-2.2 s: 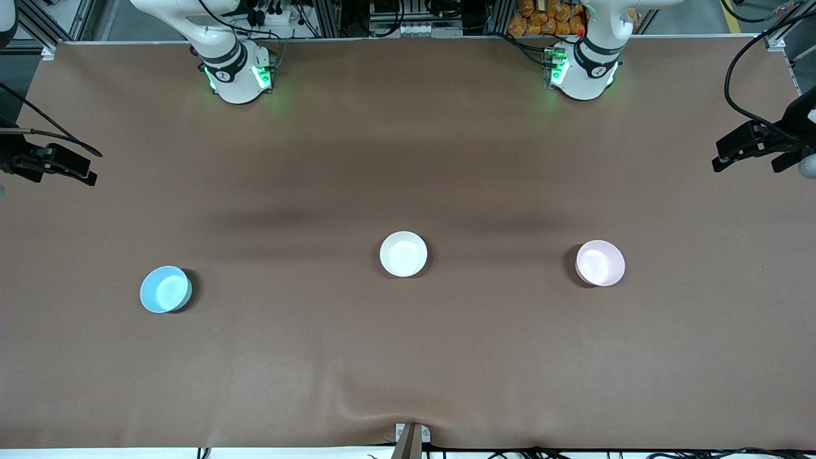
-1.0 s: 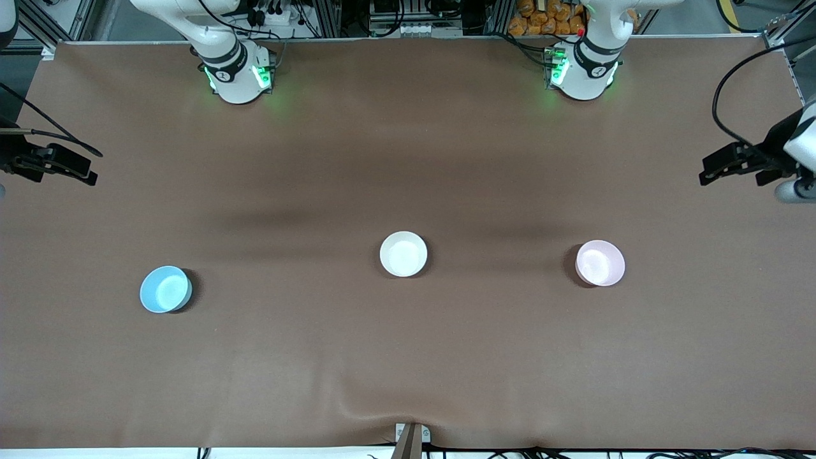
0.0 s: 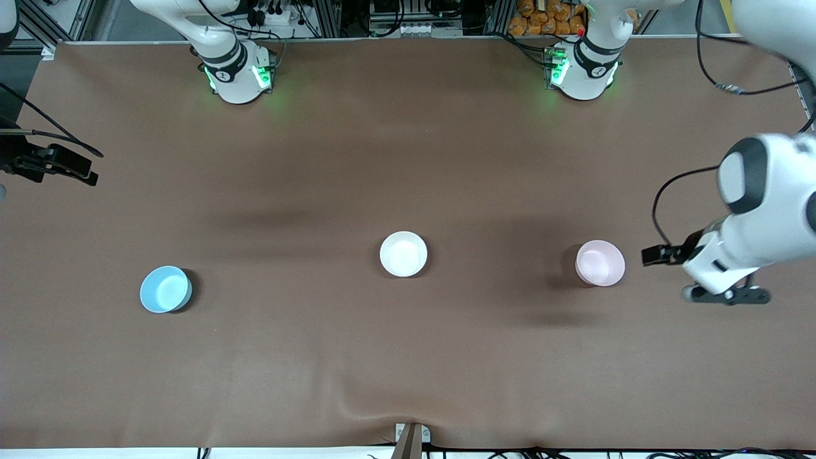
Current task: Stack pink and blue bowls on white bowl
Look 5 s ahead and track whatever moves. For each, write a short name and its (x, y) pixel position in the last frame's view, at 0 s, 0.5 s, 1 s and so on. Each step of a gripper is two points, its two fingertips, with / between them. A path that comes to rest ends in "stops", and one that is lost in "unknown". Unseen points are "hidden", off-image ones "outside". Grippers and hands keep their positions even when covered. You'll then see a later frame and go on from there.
pink bowl: (600, 263) (600, 263) (600, 263) (600, 263) (587, 264) (547, 270) (493, 265) (426, 252) (406, 252) stops
blue bowl: (166, 289) (166, 289) (166, 289) (166, 289) (166, 289) (166, 289) (166, 289) (166, 289) (166, 291) (167, 294) (196, 289)
robot's left gripper: (646, 263)/(689, 264) (615, 270)/(652, 271) (609, 265)/(637, 267) (616, 265)/(633, 267) (616, 271)/(617, 271) (594, 279)/(595, 279) (506, 259)/(508, 259) (449, 250)/(450, 250) (431, 251)/(432, 251) (424, 248)/(425, 248) (425, 250)/(425, 250)
robot's right gripper: (45, 178)/(94, 181) (53, 187)/(101, 190) (79, 225)/(122, 229) (86, 252)/(126, 254) (94, 259)/(133, 261) (99, 275)/(137, 276) (111, 286)/(146, 286) (130, 287)/(149, 288) (144, 291)/(145, 291) (143, 294)/(144, 295) (171, 285)/(172, 285)

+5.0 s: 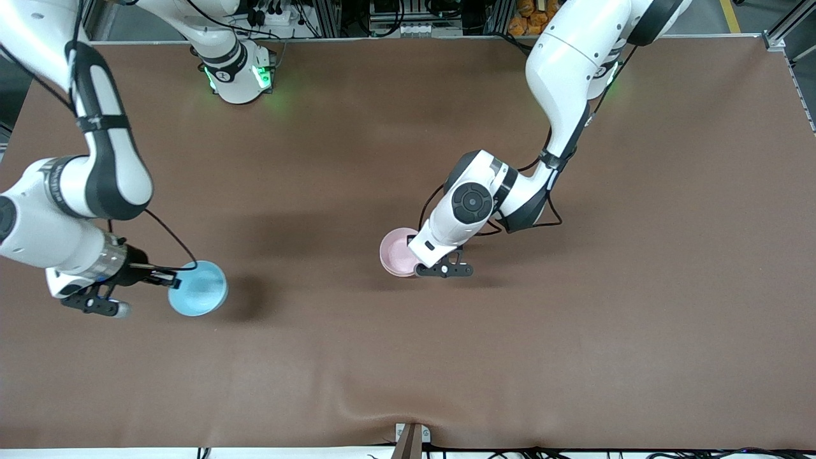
blue bowl: (198, 288) (250, 276) (315, 263) (370, 255) (400, 254) stops
robot's left gripper: (425, 250)/(425, 250) (412, 251)/(435, 252) (464, 276)/(503, 272) (545, 294)/(586, 290) (620, 282)/(664, 280) (673, 244)/(720, 243) (691, 176)/(740, 175) (703, 154)/(756, 152) (704, 155)/(758, 153) stops
robot's right gripper: (174, 284)/(175, 284) (222, 273)/(223, 273) (294, 255)/(295, 255) (354, 246)/(355, 246) (384, 245)/(385, 246) (387, 243)/(387, 243) (384, 240)/(386, 241) (323, 240)/(347, 253) (201, 242)/(234, 252) (103, 206)/(146, 208) (60, 178)/(107, 178)

